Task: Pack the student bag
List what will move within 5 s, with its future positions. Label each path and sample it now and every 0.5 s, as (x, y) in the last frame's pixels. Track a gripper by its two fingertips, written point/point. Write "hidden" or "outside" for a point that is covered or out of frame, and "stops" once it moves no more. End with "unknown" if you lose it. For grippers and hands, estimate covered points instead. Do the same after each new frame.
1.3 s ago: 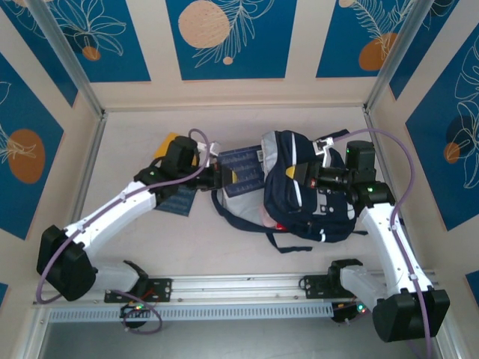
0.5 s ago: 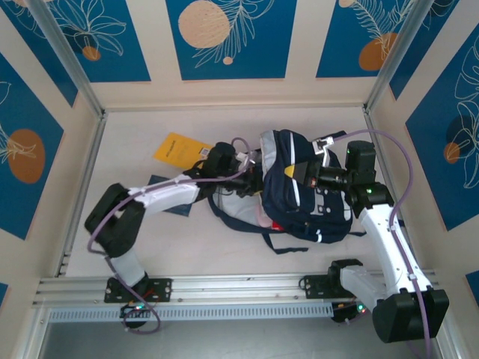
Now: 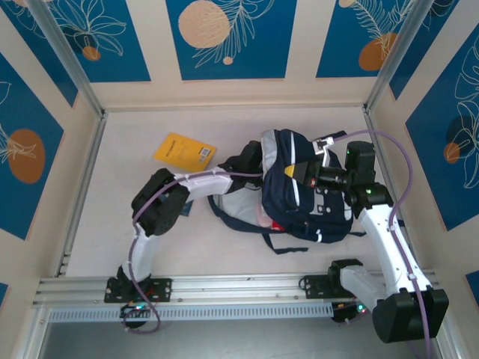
navy backpack: (289, 187) (300, 187) (311, 187) (323, 188) stops
teal blue book: (170, 195) (170, 195) (170, 195) (170, 195) (170, 195) (185, 194) (220, 209) (220, 213) (220, 213) (215, 217) (214, 221)
robot's left gripper: (291, 190)/(300, 185) (260, 190)/(274, 185) (200, 180)/(220, 176) (171, 190)/(194, 180) (178, 198)/(199, 186) (192, 191)/(211, 182) (231, 212)/(249, 209) (198, 209)/(217, 205) (193, 218)/(208, 211) (196, 223)/(210, 216) (196, 224)/(209, 217)
robot's right gripper: (286, 170)/(286, 170) (291, 170)/(291, 170) (287, 167)/(288, 168) (297, 163)/(314, 167) (278, 171)/(293, 169) (272, 192)/(284, 190) (271, 188)/(281, 189) (248, 194)/(256, 194) (229, 197)/(238, 196) (221, 210)/(230, 210) (223, 217)/(231, 217)

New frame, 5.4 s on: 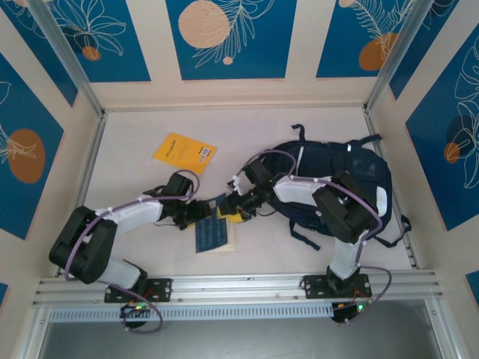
teal blue book: (213, 224) (214, 223) (217, 222) (223, 215) (227, 203) (227, 196) (228, 193) (235, 183) (240, 177) (239, 176) (236, 174)
robot's left gripper: (196, 224)/(210, 217) (196, 224)/(210, 216) (197, 223)/(211, 216) (203, 217)/(219, 208) (219, 204)/(227, 196) (222, 197)/(223, 196) (223, 191)/(224, 190) (221, 194)/(226, 185) (224, 189)/(229, 179) (230, 187)/(234, 181) (226, 182)/(227, 181)
robot's right gripper: (218, 217)/(226, 220) (214, 216)/(221, 219) (224, 219)/(225, 219) (233, 204)/(234, 205) (239, 198)/(239, 198) (240, 194)/(245, 201) (237, 188)/(243, 198) (243, 189)/(243, 189) (253, 177)/(253, 178) (249, 178)/(250, 179) (247, 179)/(250, 187)

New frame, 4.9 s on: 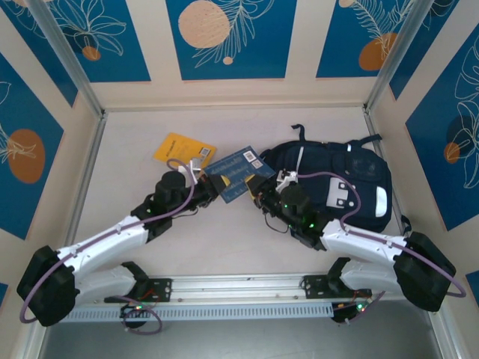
navy backpack: (323, 189) (323, 189) (323, 189) (323, 189) (323, 190) (312, 191) (302, 191) (296, 191) stops
teal blue book: (239, 174) (223, 175) (207, 175) (207, 176) (207, 177) (226, 182) (246, 187) (258, 190) hidden hidden hidden
robot's left gripper: (227, 182)/(228, 182) (202, 172)/(203, 172) (197, 179)/(198, 178) (196, 179)/(198, 179) (196, 180)/(197, 180) (208, 181)/(210, 181) (236, 192)/(237, 191) (260, 193)/(261, 193) (284, 186)/(285, 185) (289, 194)/(299, 187) (264, 193)/(280, 188)
robot's right gripper: (247, 179)/(248, 183) (276, 161)/(288, 171) (284, 160)/(306, 168) (286, 169)/(298, 171) (290, 168)/(290, 168) (290, 176)/(291, 176) (290, 168)/(290, 168) (289, 169)/(289, 169) (288, 168)/(289, 168) (291, 167)/(291, 167) (295, 168)/(296, 169)

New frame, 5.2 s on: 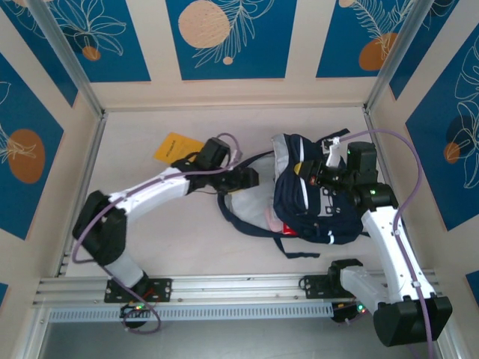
robot's left gripper: (242, 189)/(258, 184) (194, 176)/(213, 169) (163, 176)/(184, 168) (158, 181)/(180, 174) (159, 181)/(181, 175) (158, 181)/(180, 175) (153, 180)/(176, 173) (161, 172)/(180, 161) (166, 143)/(184, 132) (184, 129)/(202, 122) (191, 138)/(208, 130)
robot's right gripper: (297, 168)/(298, 168) (290, 158)/(296, 160) (258, 152)/(267, 152) (204, 148)/(204, 148) (198, 163)/(198, 163) (199, 172)/(199, 172) (200, 194)/(201, 194) (226, 149)/(228, 149) (254, 150)/(260, 148) (277, 180)/(285, 177) (271, 197)/(283, 194)

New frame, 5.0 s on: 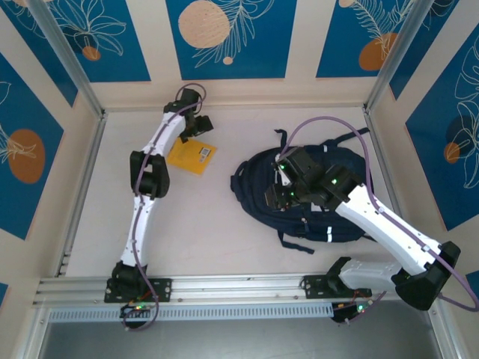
yellow book: (185, 153) (178, 175) (171, 196) (168, 204) (177, 200) (196, 198) (201, 198) (195, 202) (197, 207) (201, 211) (205, 215)
robot's left gripper: (191, 138)/(208, 130) (187, 151)/(204, 142) (183, 185)/(200, 176) (141, 205)/(158, 190) (146, 200)/(161, 188) (175, 196)/(190, 187) (170, 211)/(185, 199) (174, 214)/(186, 203) (176, 214)/(184, 208) (181, 224)/(188, 219) (183, 225)/(191, 221)
robot's right gripper: (271, 197)/(283, 194) (271, 195)/(283, 193) (269, 198)/(281, 195) (229, 198)/(236, 195) (215, 198)/(223, 196) (211, 199)/(221, 197) (210, 192)/(223, 190) (203, 200)/(215, 197) (205, 209)/(216, 211) (208, 208)/(216, 213) (208, 214)/(215, 216)

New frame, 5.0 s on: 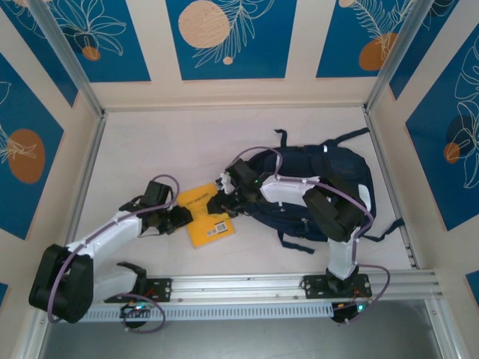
yellow book: (205, 215) (205, 215) (205, 215) (205, 214) (203, 213) (210, 209) (221, 183) (220, 161) (217, 159) (218, 165) (201, 174)
robot's left gripper: (183, 225)/(191, 221) (179, 224)/(187, 220) (186, 220)/(190, 218) (186, 219)/(189, 218) (187, 217)/(190, 216) (179, 222)/(194, 213) (182, 210)/(197, 191) (194, 192)/(201, 169) (200, 178)/(202, 166) (200, 173)/(201, 170) (185, 179)/(186, 176)
robot's right gripper: (207, 214)/(215, 216) (214, 203)/(224, 202) (209, 205)/(220, 204) (209, 202)/(220, 203) (199, 208)/(208, 210) (208, 211)/(211, 212) (226, 179)/(228, 181) (224, 161)/(225, 164) (220, 160)/(221, 162) (224, 164)/(225, 167) (235, 175)/(243, 184)

